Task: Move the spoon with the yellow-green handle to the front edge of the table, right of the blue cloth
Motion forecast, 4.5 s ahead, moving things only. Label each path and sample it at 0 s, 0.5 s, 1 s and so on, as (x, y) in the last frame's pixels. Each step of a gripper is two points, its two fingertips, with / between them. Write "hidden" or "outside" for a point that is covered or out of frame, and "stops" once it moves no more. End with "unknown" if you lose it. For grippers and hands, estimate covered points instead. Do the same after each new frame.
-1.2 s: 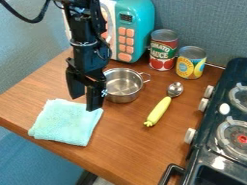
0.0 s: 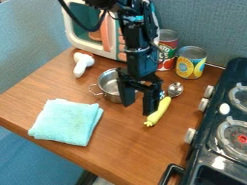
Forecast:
spoon with yellow-green handle: (164, 104) (164, 104) (163, 105) (165, 107) (167, 110) (147, 124) (127, 139) (125, 142) (127, 141) (128, 140)
black robot gripper: (129, 104)/(149, 114) (139, 107)/(161, 117) (148, 114)/(170, 124) (152, 119)/(170, 127) (153, 122)/(164, 127) (129, 138)/(141, 144) (108, 154)/(121, 160) (105, 146)/(121, 154) (106, 126)/(127, 137) (106, 110)/(131, 123)

